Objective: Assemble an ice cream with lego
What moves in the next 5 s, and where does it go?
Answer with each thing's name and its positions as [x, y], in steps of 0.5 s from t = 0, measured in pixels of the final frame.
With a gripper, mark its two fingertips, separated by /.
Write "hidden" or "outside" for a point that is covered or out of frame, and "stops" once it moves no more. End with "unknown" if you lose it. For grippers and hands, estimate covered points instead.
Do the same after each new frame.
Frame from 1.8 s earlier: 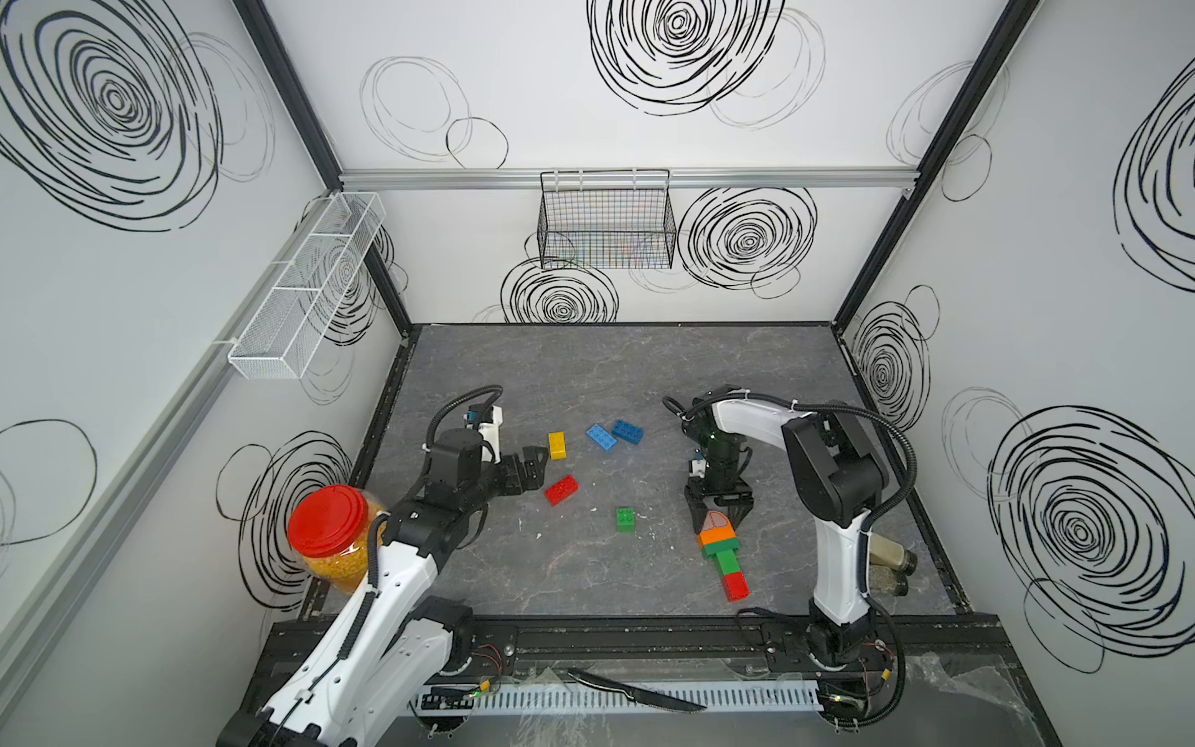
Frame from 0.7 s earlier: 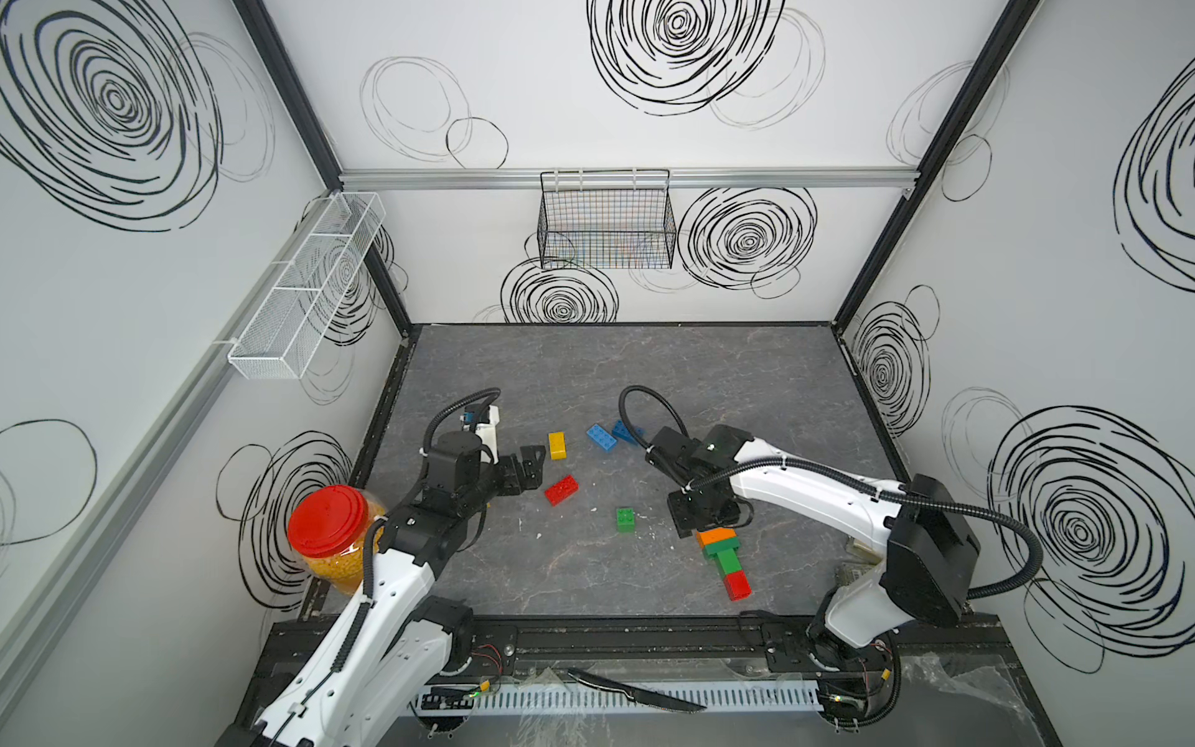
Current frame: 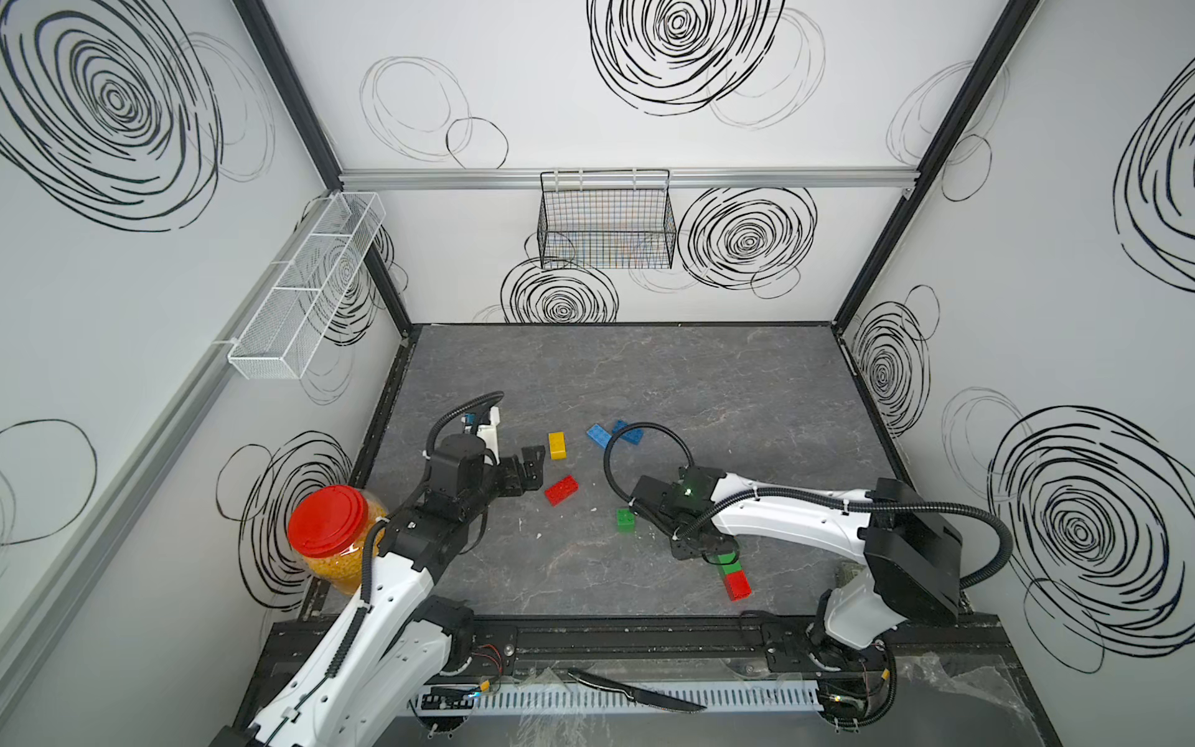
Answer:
orange, green and red lego ice cream: [723, 555] [728, 555] [739, 553] stops
left gripper: [541, 484]/[545, 450] [541, 484]/[545, 450] [544, 487]/[546, 453] [544, 490]/[546, 456] [540, 492]/[540, 458] [530, 486]/[530, 453] [525, 482]/[525, 450] stops
right gripper: [680, 557]/[730, 547] [687, 560]/[732, 551] [687, 546]/[739, 539] [676, 530]/[735, 528] [630, 514]/[690, 518] [614, 519]/[667, 519] [603, 520]/[649, 519] [604, 512]/[644, 512] [605, 500]/[646, 499] [596, 493]/[647, 492] [587, 486]/[647, 484]

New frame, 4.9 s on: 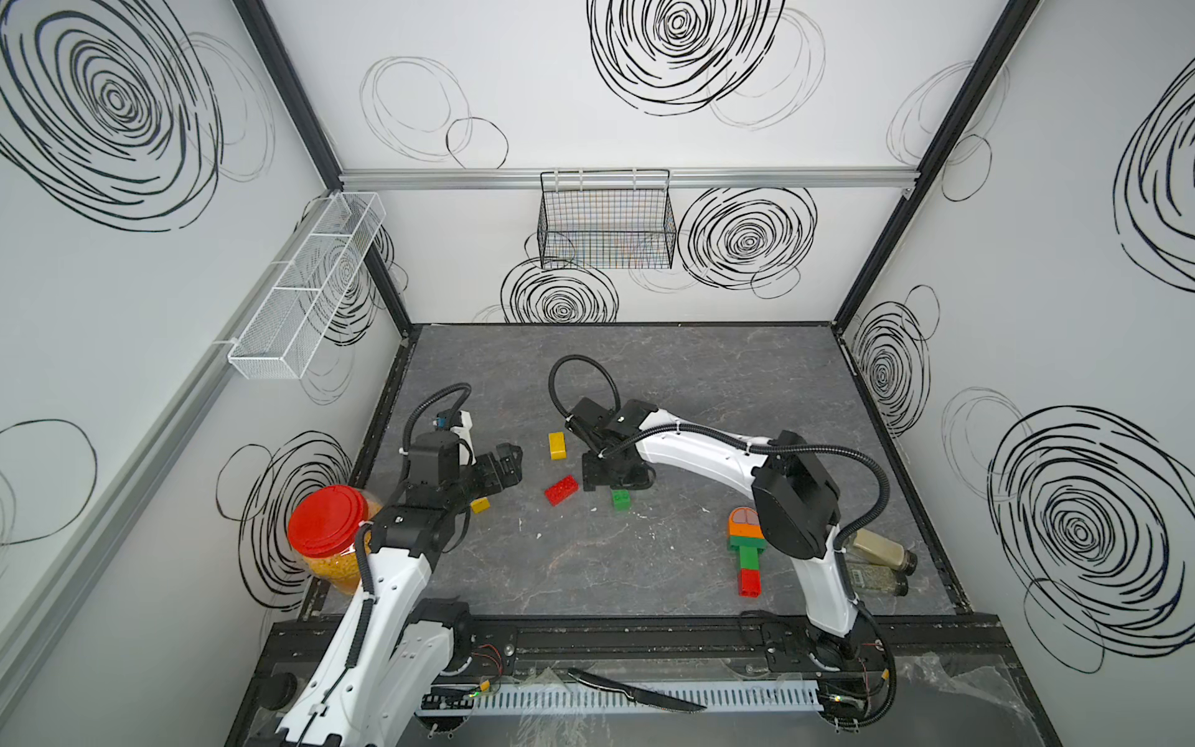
left gripper: [519, 480]/[519, 448] [503, 486]/[512, 460] [487, 492]/[506, 472] [473, 498]/[500, 483] [467, 505]/[497, 488] [461, 512]/[495, 493] [461, 512]/[495, 493] [463, 510]/[493, 495] [487, 498]/[514, 486] [522, 490]/[547, 480] [592, 495]/[616, 486]
right gripper: [588, 487]/[648, 486] [582, 479]/[643, 476] [576, 471]/[637, 467] [574, 464]/[635, 459] [586, 459]/[647, 456] [597, 454]/[659, 454] [603, 450]/[667, 454] [609, 452]/[672, 458] [625, 451]/[690, 463] [643, 450]/[708, 468] [664, 449]/[729, 474]

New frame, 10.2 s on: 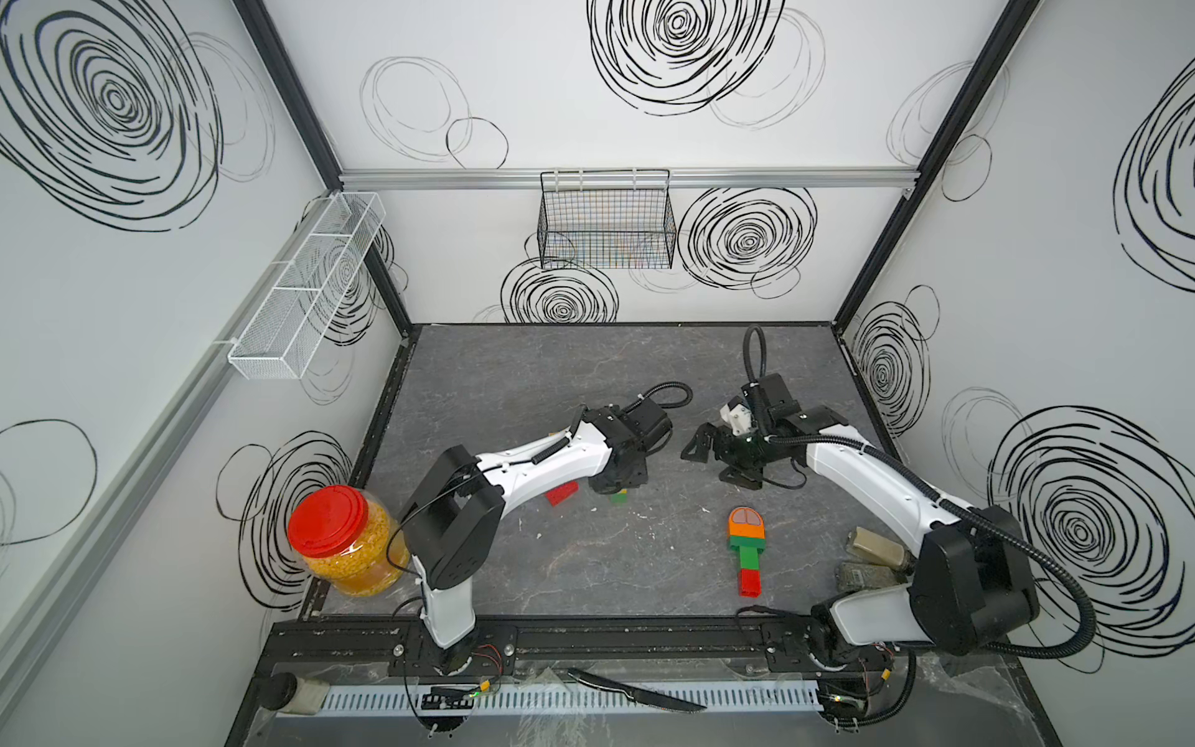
left gripper: [607, 489]/[631, 484] [607, 489]/[631, 484] [607, 489]/[631, 484] [606, 489]/[631, 484] [603, 489]/[631, 485] [597, 483]/[642, 478] [580, 480]/[634, 467] [545, 489]/[604, 462] [531, 497]/[592, 464] stops

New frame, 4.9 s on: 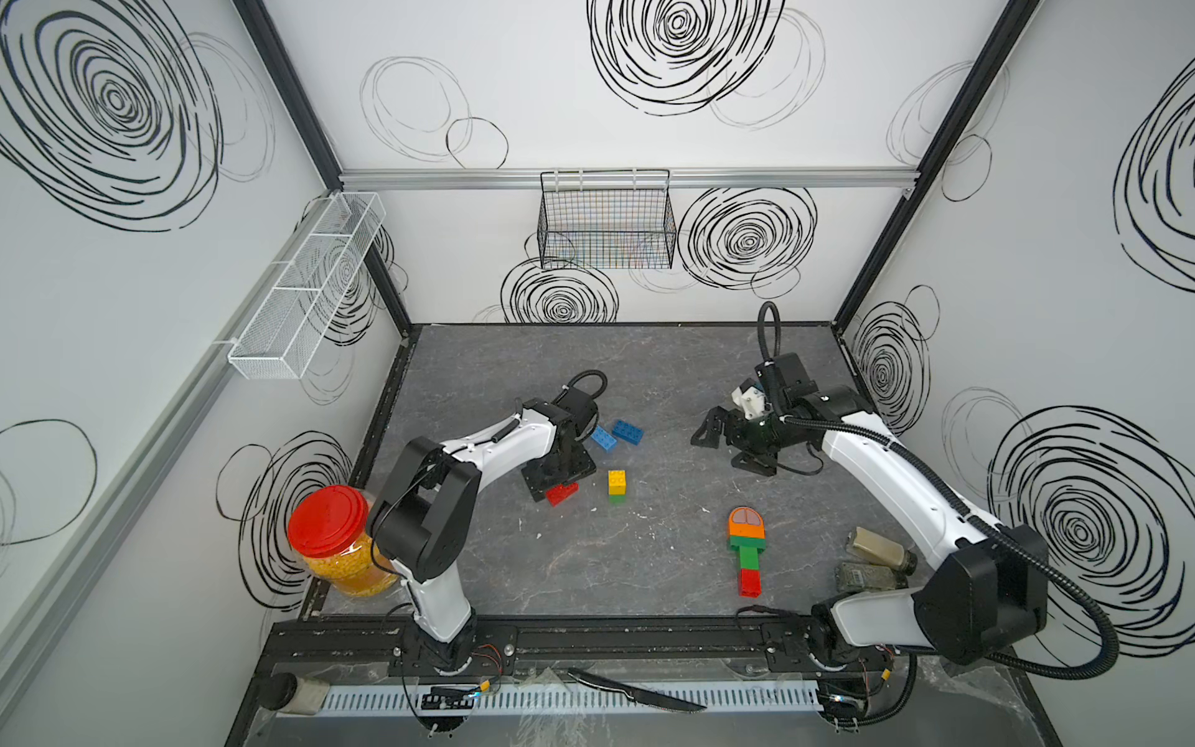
long red lego brick: [560, 489] [561, 489] [565, 485] [571, 476] [577, 466] [591, 465] [613, 474] stops
left gripper: [536, 499]/[592, 469] [541, 501]/[589, 472] [546, 497]/[590, 471] [552, 486]/[595, 465] [559, 475]/[600, 459] [572, 471]/[613, 461] [592, 476]/[635, 472] stops

